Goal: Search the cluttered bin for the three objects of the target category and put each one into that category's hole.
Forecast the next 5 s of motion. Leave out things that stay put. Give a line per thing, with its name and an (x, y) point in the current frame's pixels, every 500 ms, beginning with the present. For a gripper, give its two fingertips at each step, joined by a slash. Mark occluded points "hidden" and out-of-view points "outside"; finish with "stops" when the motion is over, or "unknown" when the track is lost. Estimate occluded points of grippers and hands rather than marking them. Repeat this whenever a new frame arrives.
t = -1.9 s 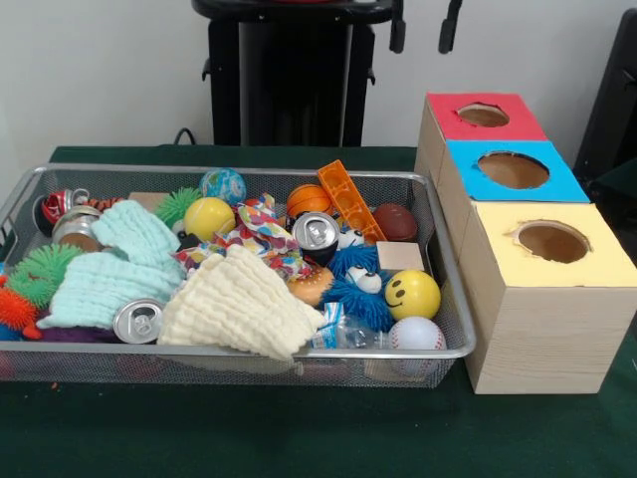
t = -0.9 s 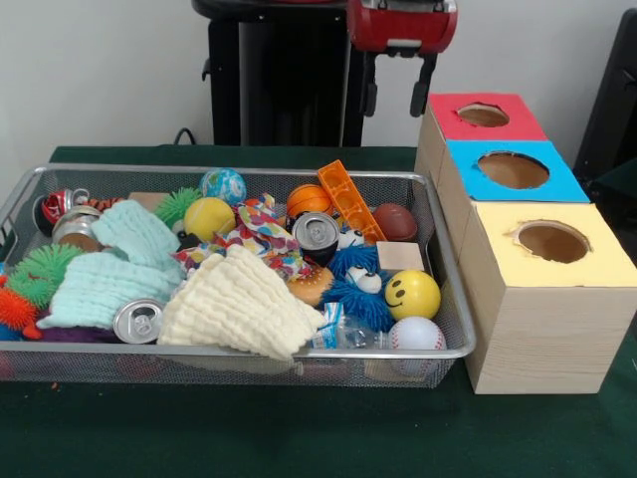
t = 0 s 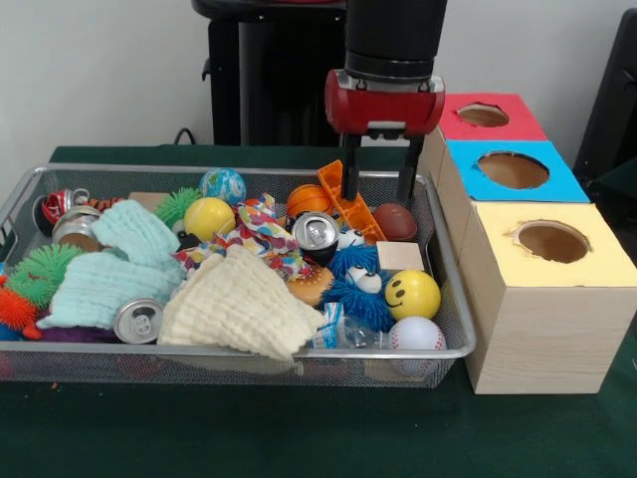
gripper: (393, 201)/(353, 201) (396, 246)/(355, 247) (430, 290)/(396, 297) (448, 321)/(422, 334) (432, 319)/(410, 337) (397, 310)/(372, 328) (379, 294)/(354, 313) (378, 294)/(353, 314) (375, 293)/(351, 313) (371, 296)/(347, 316) (362, 305)/(341, 325)

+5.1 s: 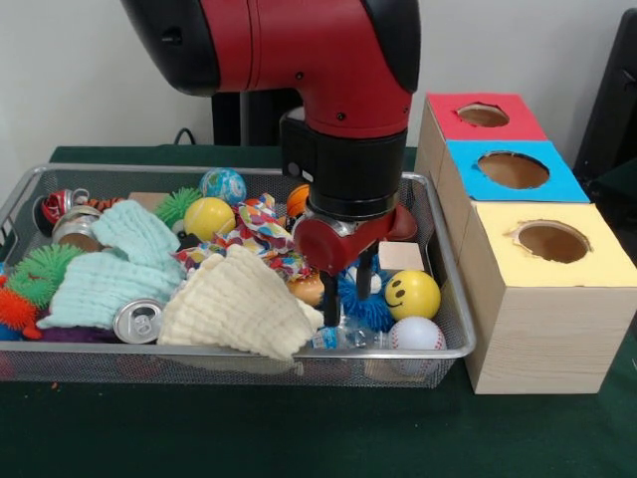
clear plastic bottle with blue label: (336, 330) (336, 330) (336, 330) (335, 331) (335, 332) (332, 333) (333, 333) (333, 333) (328, 330) (318, 319) (295, 279)
gripper: (361, 305)/(339, 326) (354, 312)/(335, 332) (363, 327)/(345, 347) (367, 333)/(351, 353) (373, 336)/(358, 356) (383, 343)/(368, 362) (381, 350)/(370, 369) (382, 359)/(378, 368) (380, 356)/(376, 365) (367, 336)/(358, 346) (325, 303)/(309, 314)

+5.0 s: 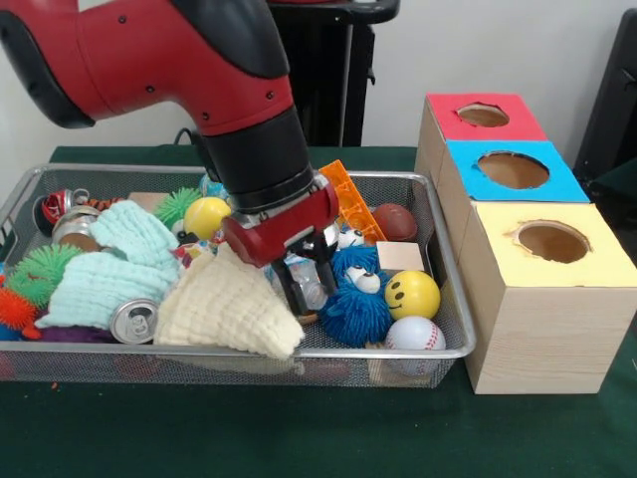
clear plastic bottle with blue label: (295, 279) (330, 242) (398, 187) (447, 130) (468, 86) (481, 88) (509, 105) (532, 118) (535, 121) stops
gripper: (324, 301)/(309, 312) (367, 255)/(354, 269) (445, 194)/(435, 209) (506, 109)/(499, 125) (518, 69)/(512, 86) (531, 69)/(526, 85) (560, 84)/(557, 98) (582, 99)/(579, 111) stops

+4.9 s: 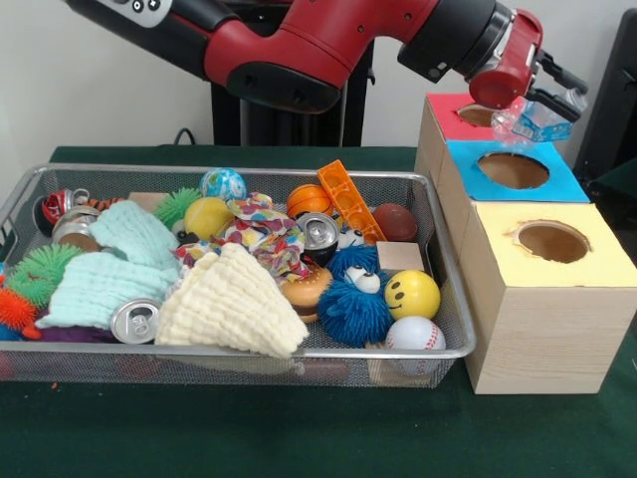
clear plastic bottle with blue label: (538, 119) (533, 117) (532, 112) (540, 107) (542, 109) (547, 113) (554, 112) (550, 113) (540, 122) (531, 139) (530, 149)
gripper: (585, 99)/(582, 111) (581, 94)/(578, 107) (580, 84)/(577, 96) (588, 77)/(585, 90) (589, 79)/(586, 91) (593, 83)/(590, 95) (600, 82)/(597, 94) (595, 81)/(593, 93) (586, 87)/(584, 97) (577, 103)/(575, 113) (579, 116)/(577, 126)

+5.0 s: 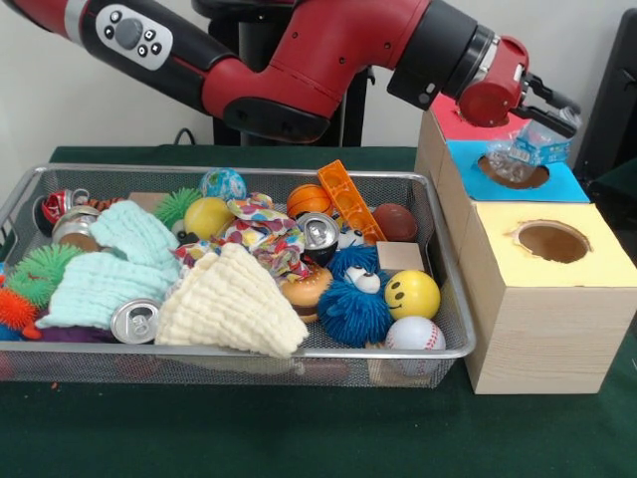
gripper: (579, 116)/(577, 126) (583, 123)/(581, 133) (584, 122)/(583, 133) (580, 120)/(577, 131) (579, 121)/(576, 132) (579, 122)/(574, 141) (579, 126)/(576, 144) (578, 134)/(577, 150) (557, 148)/(560, 163) (537, 155)/(537, 172) (511, 181)/(512, 196)

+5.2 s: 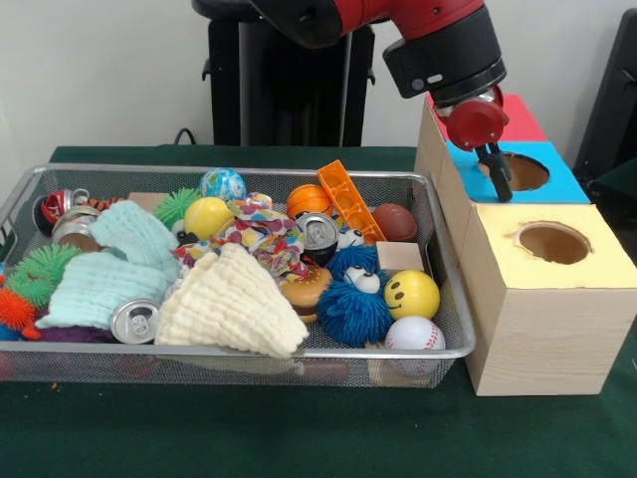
gripper: (510, 183)/(512, 198) (508, 185)/(509, 199) (491, 185)/(486, 202) (464, 188)/(453, 208) (430, 208)/(413, 226) (409, 235)/(393, 252) (371, 275)/(362, 290) (320, 292)/(309, 305) (262, 302)/(247, 314) (224, 301)/(211, 313) (197, 290)/(183, 303)

